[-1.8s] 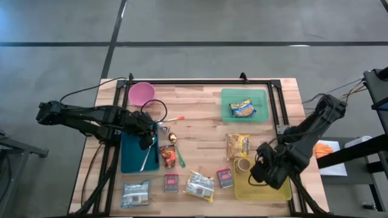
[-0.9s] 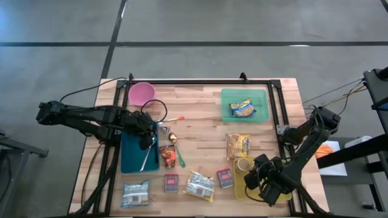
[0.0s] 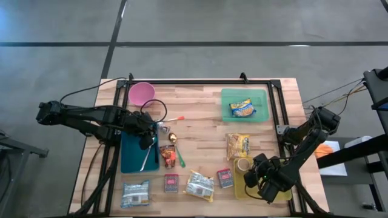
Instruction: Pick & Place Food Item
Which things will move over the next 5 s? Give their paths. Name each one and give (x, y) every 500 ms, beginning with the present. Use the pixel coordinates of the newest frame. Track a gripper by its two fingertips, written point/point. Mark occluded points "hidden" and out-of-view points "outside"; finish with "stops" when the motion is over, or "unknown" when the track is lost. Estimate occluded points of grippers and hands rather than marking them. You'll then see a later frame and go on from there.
robot's right gripper: (250, 170)/(256, 166) (250, 171)/(257, 167) (249, 173)/(256, 169) (250, 174)/(257, 169) (255, 160)/(262, 157) (252, 140)/(259, 139) (246, 136)/(253, 136) (243, 135)/(249, 136) (242, 134)/(248, 137) (241, 137)/(245, 139) (240, 136)/(240, 136)

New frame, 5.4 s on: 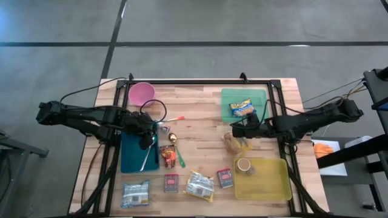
yellow snack bag: (237, 143) (238, 124) (241, 109) (245, 104) (242, 107) stops
robot's left gripper: (149, 130)/(153, 137) (149, 130)/(153, 137) (153, 132)/(157, 138) (166, 128)/(169, 133) stops
robot's right gripper: (234, 131)/(234, 131) (234, 116)/(234, 116) (241, 100)/(241, 100) (244, 92)/(244, 92) (238, 97)/(238, 97) (240, 97)/(240, 97) (241, 95)/(241, 95) (241, 96)/(241, 96) (238, 96)/(243, 96) (239, 91)/(245, 91) (232, 99)/(237, 97)

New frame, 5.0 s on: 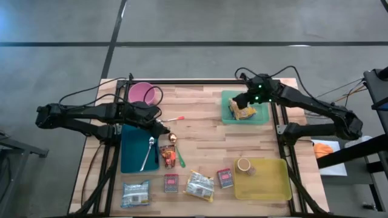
robot's left gripper: (166, 129)/(170, 132) (158, 132)/(162, 136) (165, 134)/(166, 143) (174, 138)/(171, 146) (179, 142)/(173, 149) (179, 145)/(175, 149) (177, 142)/(173, 146) (177, 143)/(173, 147) (175, 144)/(174, 145) (175, 145)/(175, 145) (180, 142)/(180, 142)
robot's right gripper: (232, 99)/(237, 97) (218, 111)/(223, 105) (219, 110)/(224, 103) (230, 112)/(235, 106) (231, 114)/(236, 109) (230, 114)/(235, 109) stops

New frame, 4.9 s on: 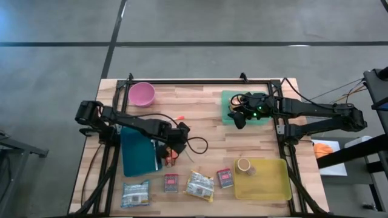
gold spoon with green handle: (183, 148) hidden hidden (135, 145) (138, 148) (143, 153) (144, 152) (145, 153) stops
robot's left gripper: (180, 143)/(180, 143) (164, 134)/(164, 135) (143, 141)/(143, 141) (137, 142)/(137, 143) (143, 144)/(143, 144) (152, 147)/(152, 148) (149, 146)/(149, 146) (154, 146)/(151, 148) stops

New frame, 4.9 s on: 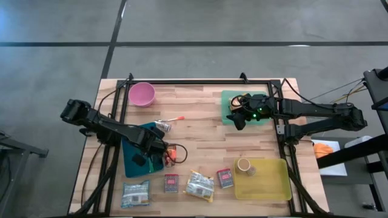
robot's left gripper: (154, 147)/(151, 150) (149, 142)/(148, 146) (157, 136)/(157, 143) (147, 153)/(148, 165) (127, 170)/(135, 178) (119, 185)/(129, 191) (121, 187)/(131, 194) (127, 190)/(134, 199) (128, 189)/(131, 197) (128, 189)/(130, 193) (128, 193)/(128, 193)

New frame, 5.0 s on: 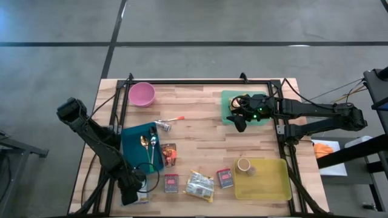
light blue snack bag: (135, 191) (134, 199) (138, 198) (151, 185) (161, 171) (163, 158) (168, 141) (169, 136) (171, 133) (175, 130) (176, 127)
robot's left gripper: (128, 193)/(128, 193) (129, 201)/(129, 201) (133, 202)/(133, 202) (146, 186)/(146, 186) (155, 172)/(155, 172) (157, 159)/(157, 159) (166, 141)/(166, 141) (167, 136)/(167, 136) (170, 135)/(170, 135) (174, 130)/(174, 130) (177, 126)/(177, 126)
robot's right gripper: (227, 118)/(231, 112) (227, 118)/(231, 112) (226, 122)/(230, 116) (224, 128)/(228, 126) (206, 137)/(210, 136) (191, 141)/(195, 142) (181, 140)/(185, 138) (182, 133)/(185, 132) (180, 129)/(183, 128) (180, 128)/(182, 128) (180, 124)/(181, 126)

